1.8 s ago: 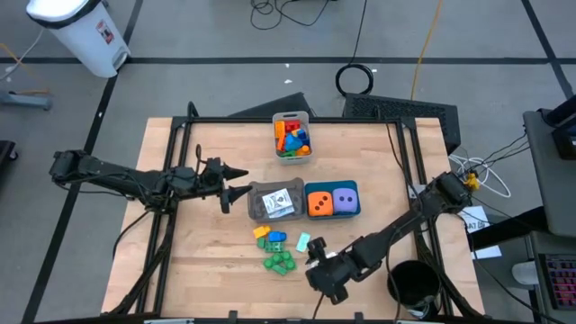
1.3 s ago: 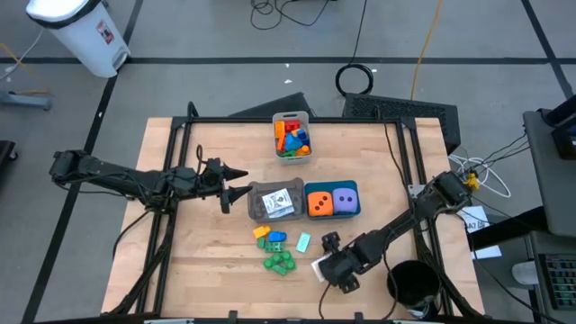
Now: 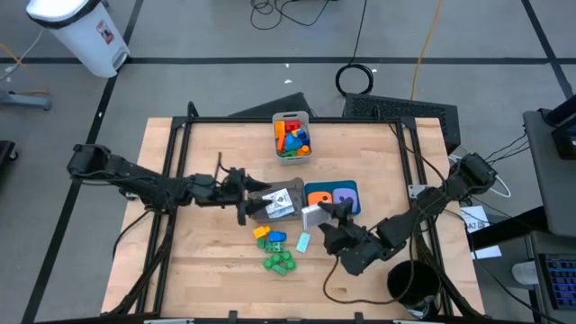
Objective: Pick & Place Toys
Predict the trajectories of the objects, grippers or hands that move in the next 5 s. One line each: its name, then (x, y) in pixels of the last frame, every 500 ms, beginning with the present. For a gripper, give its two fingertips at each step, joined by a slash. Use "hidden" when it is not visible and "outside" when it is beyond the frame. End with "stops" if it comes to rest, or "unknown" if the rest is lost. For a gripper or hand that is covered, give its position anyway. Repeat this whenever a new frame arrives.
white card box: (316, 215) (313, 207) (313, 204) (306, 196) (286, 190) (280, 204) (282, 209) (277, 214) stops
light blue brick: (303, 242) (303, 242) (303, 242) (303, 242) (303, 242) (303, 242) (303, 242) (303, 242) (303, 242) (303, 242) (308, 265)
robot's left gripper: (272, 186)/(273, 201) (304, 199)/(306, 216) (309, 198)/(312, 212) (308, 202)/(308, 206) (281, 190)/(282, 193) (276, 202)/(277, 206) (277, 206)/(277, 210) (274, 200)/(277, 215) (272, 188)/(275, 202) stops
robot's right gripper: (316, 219)/(319, 203) (316, 207)/(320, 192) (314, 207)/(319, 192) (311, 218)/(319, 197) (322, 234)/(329, 216) (320, 230)/(328, 212) (319, 232)/(326, 215) (317, 237)/(323, 219) (303, 259)/(302, 239) (304, 256)/(303, 240) (305, 277)/(300, 263)

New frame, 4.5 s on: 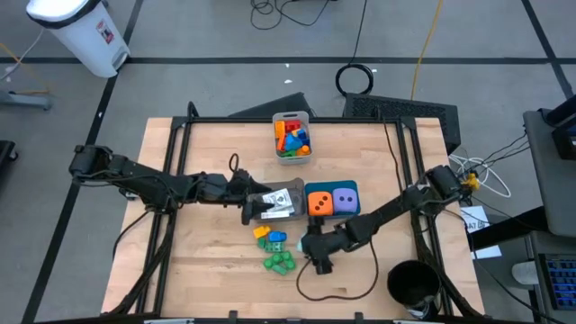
light blue brick: (303, 242) (308, 265) (311, 257) stops
robot's right gripper: (304, 256)/(303, 240) (305, 277)/(300, 263) (309, 272)/(303, 256) (310, 262)/(306, 247) (311, 268)/(309, 256) (323, 257)/(323, 252) (309, 265)/(307, 260) (315, 271)/(307, 256) (320, 261)/(309, 249) (320, 259)/(309, 249) (318, 256)/(312, 249)

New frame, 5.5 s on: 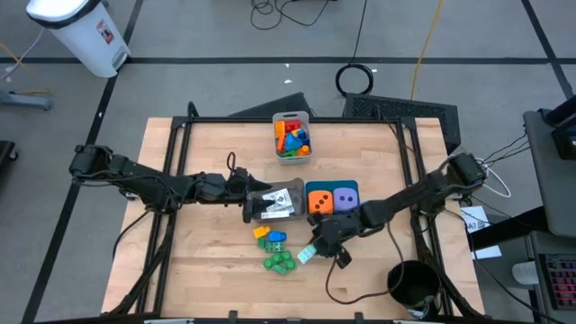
light blue brick: (307, 253) (295, 195) (288, 177) (288, 177) (287, 175) (283, 136) (292, 125) (292, 131) stops
robot's left gripper: (272, 187)/(275, 202) (275, 176)/(278, 191) (276, 170)/(280, 186) (286, 171)/(290, 183) (287, 174)/(288, 176) (283, 138)/(284, 140) (291, 127)/(294, 130) (282, 126)/(289, 133) (259, 172)/(264, 186) (244, 228)/(245, 241) (249, 236)/(252, 250)
robot's right gripper: (313, 252)/(309, 245) (298, 192)/(299, 185) (293, 179)/(293, 171) (293, 179)/(294, 171) (293, 180)/(295, 170) (319, 182)/(325, 168) (323, 181)/(328, 169) (322, 185)/(327, 172) (322, 185)/(327, 172) (320, 197)/(322, 183) (329, 226)/(329, 212)

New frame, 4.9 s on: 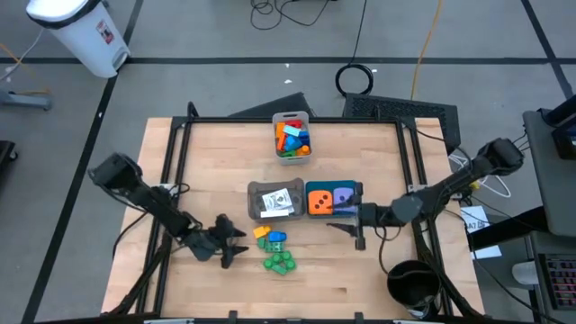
dark green brick: (261, 242) (265, 243) (270, 243) (275, 244) hidden hidden hidden hidden hidden hidden (281, 150)
yellow block: (262, 231) (269, 232) (277, 232) (284, 233) stops
blue block: (277, 237) (283, 239) (289, 241) (295, 243) stops
wide green studded brick: (275, 247) (281, 250) (288, 254) (294, 257) stops
green two-stud block: (289, 260) (290, 266) (292, 272) (293, 277) stops
robot's left gripper: (246, 236)/(249, 249) (266, 236)/(269, 251) (276, 231)/(279, 246) (278, 242)/(279, 249) (279, 239)/(281, 246) (283, 239)/(285, 246) (284, 240)/(284, 248) (287, 191)/(290, 199) (291, 131)/(295, 136) (295, 116)/(300, 118) (291, 119)/(302, 128)
robot's right gripper: (327, 222)/(327, 208) (331, 230)/(331, 217) (333, 233)/(332, 221) (333, 233)/(332, 221) (333, 232)/(332, 220) (333, 232)/(332, 221) (333, 232)/(332, 221) (332, 230)/(331, 218) (327, 220)/(327, 209) stops

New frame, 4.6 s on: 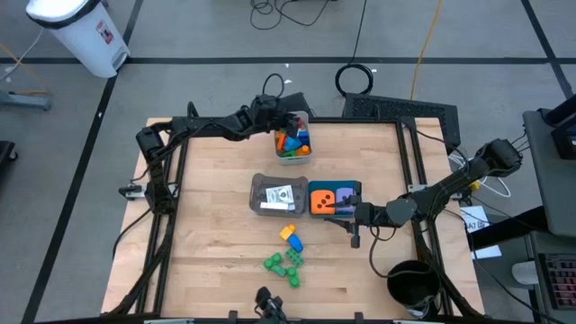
green two-stud block: (273, 261) (273, 261) (273, 261) (273, 261) (273, 261) (273, 259) (273, 249) (275, 236) (283, 233) (284, 238) (286, 225)
robot's left gripper: (293, 115)/(299, 119) (289, 124)/(300, 134) (285, 188)/(289, 207) (261, 245)/(261, 267) (268, 252)/(270, 270) (269, 250)/(271, 268) (270, 247)/(272, 260) (273, 227)/(275, 236) (282, 234)/(282, 242) stops
robot's right gripper: (324, 218)/(325, 207) (324, 220)/(325, 209) (329, 230)/(329, 218) (335, 238)/(334, 225) (333, 234)/(331, 221) (333, 234)/(331, 222) (333, 235)/(331, 222) (327, 237)/(326, 224) (291, 244)/(292, 224) (287, 246)/(287, 232) (288, 243)/(288, 235)

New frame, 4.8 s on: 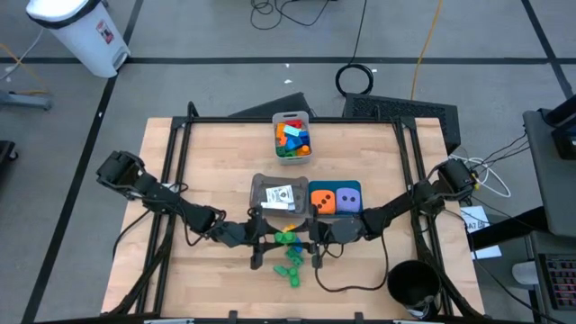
green two-stud block: (284, 238) (288, 207) (291, 172) (299, 133) (292, 129) (284, 127) stops
narrow green brick: (280, 270) (280, 270) (280, 270) (280, 270) (280, 270) (280, 270) (280, 271) (279, 271) (279, 272) (280, 253) (282, 221)
robot's left gripper: (284, 234)/(284, 244) (272, 221)/(271, 241) (272, 211)/(272, 232) (273, 208)/(274, 228) (274, 205)/(275, 225) (274, 207)/(275, 227) (281, 266)/(274, 286) (281, 263)/(276, 281) (281, 268)/(279, 274) (281, 244)/(280, 249) (282, 219)/(283, 223)
robot's right gripper: (287, 243)/(287, 234) (295, 233)/(295, 224) (291, 178)/(294, 171) (297, 137)/(301, 132) (294, 141)/(301, 130) (299, 212)/(299, 194) (313, 278)/(307, 258) (313, 280)/(308, 262) (312, 276)/(307, 260) (304, 251)/(303, 235) (300, 230)/(301, 214)

